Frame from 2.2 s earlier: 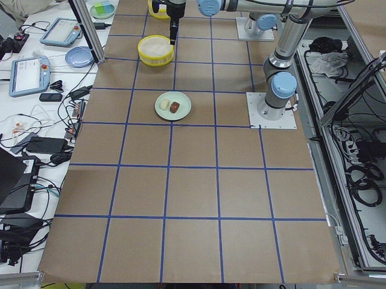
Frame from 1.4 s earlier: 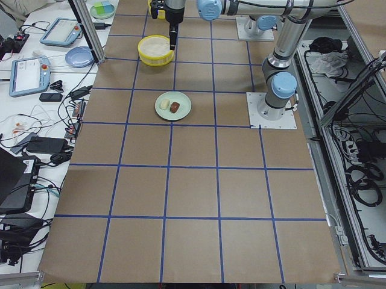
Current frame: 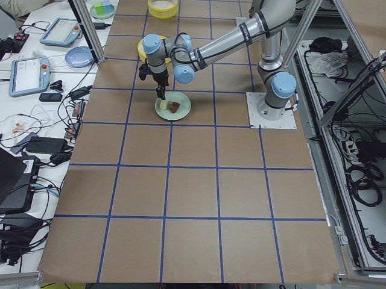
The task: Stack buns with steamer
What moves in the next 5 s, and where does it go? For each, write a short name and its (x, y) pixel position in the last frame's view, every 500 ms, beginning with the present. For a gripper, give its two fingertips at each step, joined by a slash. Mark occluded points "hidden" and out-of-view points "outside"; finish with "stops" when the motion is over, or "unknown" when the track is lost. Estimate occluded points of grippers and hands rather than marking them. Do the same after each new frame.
white bun: (165, 104) (165, 104) (159, 95) (153, 85) (147, 76) hidden hidden hidden hidden hidden hidden
yellow steamer basket: (163, 6) (163, 6) (163, 6) (163, 6) (163, 6) (163, 6) (163, 6) (163, 5) (162, 3) (160, 1) (156, 3)
robot's left gripper: (164, 99)/(167, 87) (163, 107)/(166, 95) (164, 110)/(167, 101) (158, 102)/(159, 99) (148, 77)/(147, 75) (147, 55)/(146, 54) (153, 52)/(152, 50) (156, 55)/(153, 51) (155, 54)/(146, 43) (150, 72)/(144, 60) (160, 92)/(159, 80)

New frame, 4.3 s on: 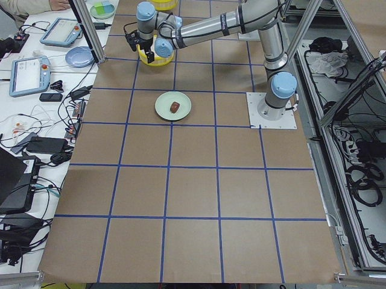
brown bun: (174, 107) (174, 107) (174, 107) (174, 107) (174, 107) (171, 107) (165, 107) (159, 107) (155, 101) (151, 95) (147, 89)
yellow steamer basket: (162, 1) (157, 3) (154, 10) (153, 28) (155, 38) (156, 40) (155, 40) (154, 40) stops
robot's left gripper: (149, 64)/(142, 52) (156, 87)/(154, 75) (166, 106)/(169, 93) (167, 114)/(172, 101) (171, 113)/(175, 100) (174, 114)/(177, 104) (168, 112)/(169, 109) (160, 111)/(161, 108) (155, 107)/(155, 105) (151, 101)/(150, 98) (147, 92)/(146, 90)
robot's right gripper: outside outside outside (156, 19)/(156, 19) (159, 28)/(160, 27) (160, 29)/(160, 29) (159, 29)/(159, 29) stops

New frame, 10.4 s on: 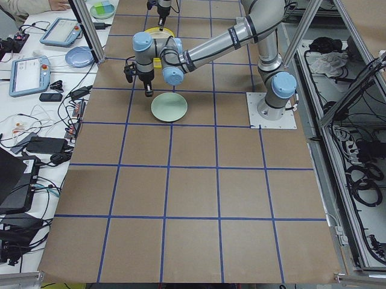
brown bun: (149, 93) (149, 93) (148, 88) (146, 71) (144, 54) (148, 43) (154, 39) (155, 41) (148, 41) stops
robot's left gripper: (149, 97)/(148, 94) (149, 97)/(149, 95) (149, 96)/(148, 94) (143, 85)/(142, 82) (137, 58)/(135, 56) (142, 42)/(140, 40) (152, 43)/(150, 40) (156, 45)/(150, 39) (158, 45)/(147, 33) (152, 46)/(142, 33) (149, 56)/(146, 41)
robot's right gripper: (161, 32)/(162, 31) (161, 32)/(162, 30) (158, 27)/(161, 19) (170, 10)/(172, 2) outside outside stops

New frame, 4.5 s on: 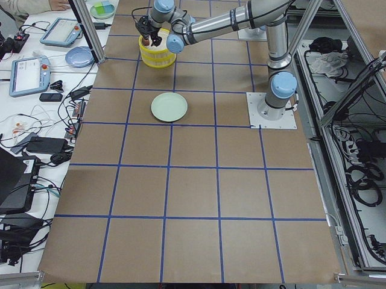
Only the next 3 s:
robot's left gripper: (152, 46)/(142, 33) (149, 56)/(145, 41) (161, 61)/(162, 48) (173, 52)/(174, 39) (176, 53)/(178, 40) stops

